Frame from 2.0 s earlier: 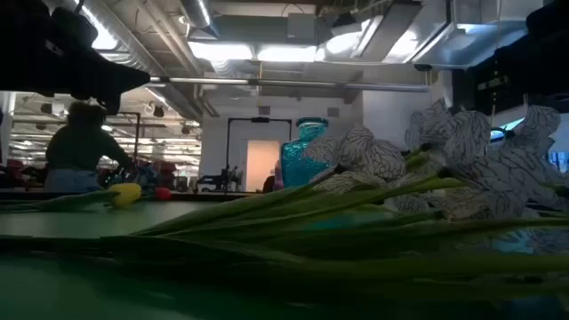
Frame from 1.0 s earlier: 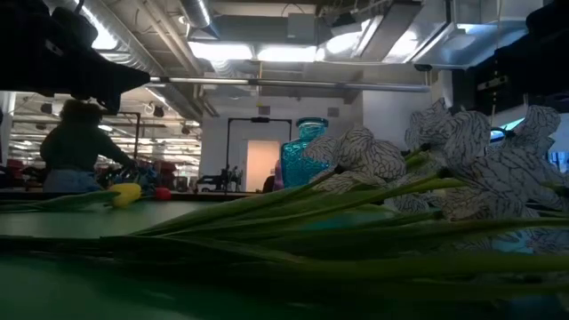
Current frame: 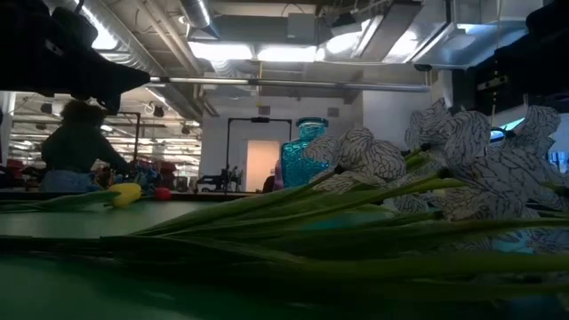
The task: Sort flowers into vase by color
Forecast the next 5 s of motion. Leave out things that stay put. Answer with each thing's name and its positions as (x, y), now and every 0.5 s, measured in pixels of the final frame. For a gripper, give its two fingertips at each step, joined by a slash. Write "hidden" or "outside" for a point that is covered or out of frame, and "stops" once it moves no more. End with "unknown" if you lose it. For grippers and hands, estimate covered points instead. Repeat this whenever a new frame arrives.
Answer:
yellow tulip: hidden hidden hidden hidden hidden hidden hidden hidden (306, 49) (297, 65) (298, 64)
robot's right gripper: (499, 55)/(499, 55) (498, 54)/(498, 54) (484, 27)/(484, 27) (439, 95)/(438, 98) (480, 163)/(481, 163) (476, 212)/(484, 207) (470, 212)/(472, 210) (343, 101)/(344, 101) (310, 8)/(310, 8) (301, 32)/(301, 32) (303, 29)/(304, 30)

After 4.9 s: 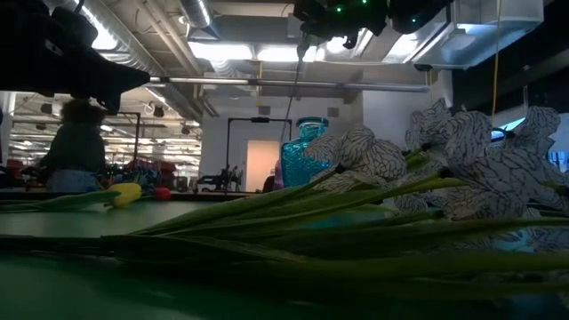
yellow tulip: (298, 64) (298, 64) (299, 64) (300, 68) (300, 79) (297, 92) (303, 96) stops
robot's right gripper: (302, 28)/(302, 28) (298, 43)/(299, 44) (299, 41)/(300, 41) (302, 37)/(302, 38) (299, 54)/(299, 54) (291, 74)/(300, 78) (343, 55)/(353, 60) (467, 22)/(468, 37) outside outside outside

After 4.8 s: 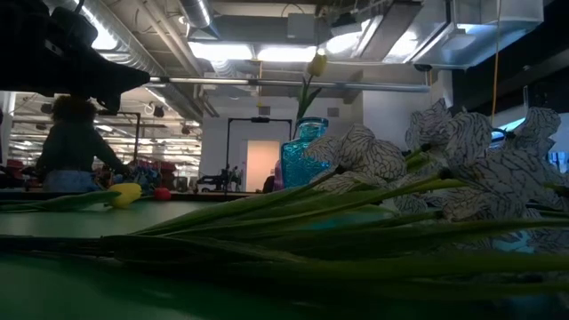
white flower sprig with thin leaves: hidden hidden hidden hidden hidden hidden (369, 11) (262, 27) (263, 48) (264, 76) (270, 77)
bunch of white dark-veined flowers: (382, 218) (382, 218) (383, 218) (384, 219) (383, 220) (380, 220) (342, 218) (348, 227) stops
robot's right gripper: outside outside (466, 203)/(466, 204) outside/(548, 213) outside (480, 204)/(478, 204) outside outside (260, 58)/(260, 58) (270, 60)/(270, 60) (277, 64)/(277, 64)

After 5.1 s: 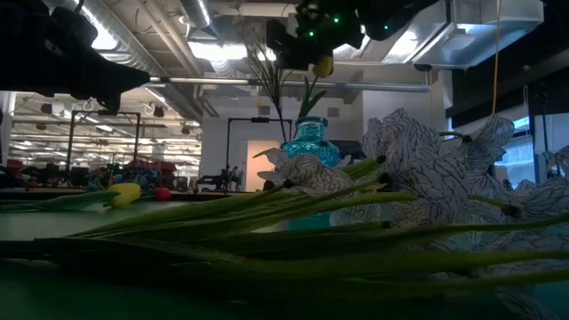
yellow tulip: (309, 99) (312, 93) (315, 87) (317, 81) stops
white flower sprig with thin leaves: (270, 78) (277, 90) (283, 102) (290, 114) (293, 114) (294, 112) (296, 109) (300, 107) (301, 101) stops
robot's right gripper: (278, 66)/(278, 66) (281, 92)/(285, 93) (289, 79)/(302, 85) (277, 54)/(291, 60) (262, 83)/(271, 87) (270, 64)/(272, 65) (284, 51)/(284, 52) (300, 69)/(306, 71) (311, 37)/(321, 44) (309, 12)/(320, 23) (322, 6)/(331, 18)

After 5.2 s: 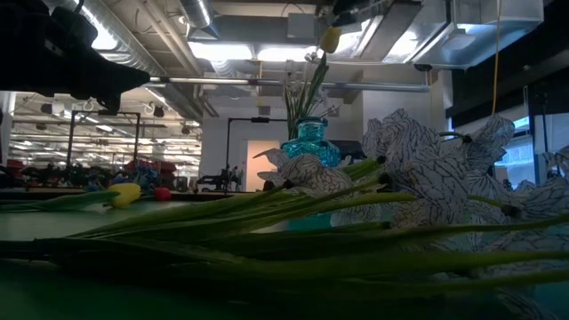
robot's right gripper: (327, 2)/(335, 15) (348, 3)/(354, 17) (360, 37)/(364, 46) (361, 49)/(365, 56) (363, 49)/(366, 57) (366, 50)/(370, 58) (352, 32)/(362, 30) (337, 40)/(351, 37) (345, 35)/(358, 32) (387, 37)/(392, 39) (387, 32)/(391, 38)

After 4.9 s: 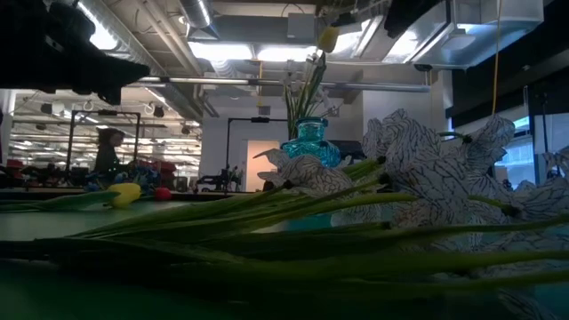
yellow tulip: (78, 200) (78, 200) (78, 200) (78, 200) (78, 200) (78, 200) (78, 200) (79, 200) (113, 177) (146, 86) (185, 40)
robot's left gripper: (147, 69)/(147, 69) (143, 36)/(143, 36) (138, 14)/(138, 14) (176, 65)/(176, 65) (173, 122)/(173, 122) (159, 162)/(159, 162) (146, 191)/(150, 192) (94, 206)/(102, 209) (125, 199)/(126, 199) outside outside
robot's right gripper: (386, 31)/(390, 38) (388, 32)/(391, 39) (388, 32)/(391, 38) (388, 32)/(391, 38) (389, 31)/(392, 39) (386, 29)/(389, 37) (392, 39)/(394, 46) (391, 38)/(393, 46) (391, 38)/(393, 46) (332, 16)/(335, 31) outside

